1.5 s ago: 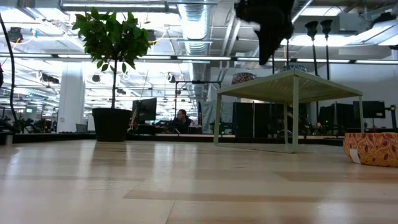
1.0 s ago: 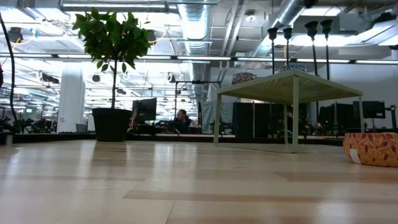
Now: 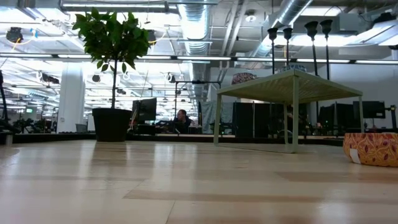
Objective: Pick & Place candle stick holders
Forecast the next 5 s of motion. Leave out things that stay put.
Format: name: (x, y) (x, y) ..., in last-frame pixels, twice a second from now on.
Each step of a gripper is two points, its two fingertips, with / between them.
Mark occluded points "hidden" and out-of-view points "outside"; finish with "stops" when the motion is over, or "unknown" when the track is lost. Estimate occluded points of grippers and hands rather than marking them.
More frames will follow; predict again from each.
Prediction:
orange patterned candle holder: (375, 149) (375, 149) (375, 149) (375, 149) (375, 149) (375, 149) (375, 149) (375, 149) (375, 149) (379, 149) (383, 130)
right gripper: outside outside outside (379, 121)/(359, 126) (381, 132)/(354, 137) (388, 168)/(360, 156) (381, 167)/(362, 157) (380, 166)/(362, 157) (378, 166)/(362, 157) (384, 166)/(367, 157) (394, 144)/(373, 138)

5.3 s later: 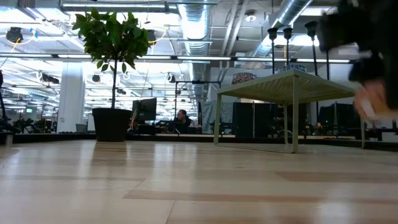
orange patterned candle holder: (380, 101) (315, 41) (300, 54) (289, 64) (286, 65) (284, 66) (284, 66) (284, 66) (277, 69) stops
right gripper: (394, 110)/(371, 109) (299, 44)/(330, 42) (283, 59)/(314, 61) (273, 68)/(303, 69) (273, 56)/(301, 63) (293, 43)/(316, 52) (308, 63)/(316, 65) (298, 62)/(302, 63) (288, 67)/(292, 68) (290, 24)/(294, 25) outside
left gripper: outside outside (114, 9)/(118, 9) (119, 11)/(123, 11) (122, 11)/(126, 11) (124, 11)/(128, 11) (128, 12)/(132, 12) (129, 10)/(133, 10) (129, 9)/(133, 9) (129, 4)/(133, 4) outside

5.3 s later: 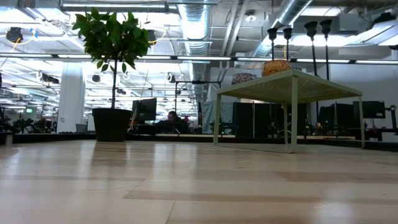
left gripper: outside outside outside outside outside outside (95, 1)/(95, 4) (98, 13)/(97, 17) (102, 33)/(101, 37) (104, 41)/(103, 45) (104, 41)/(104, 45)

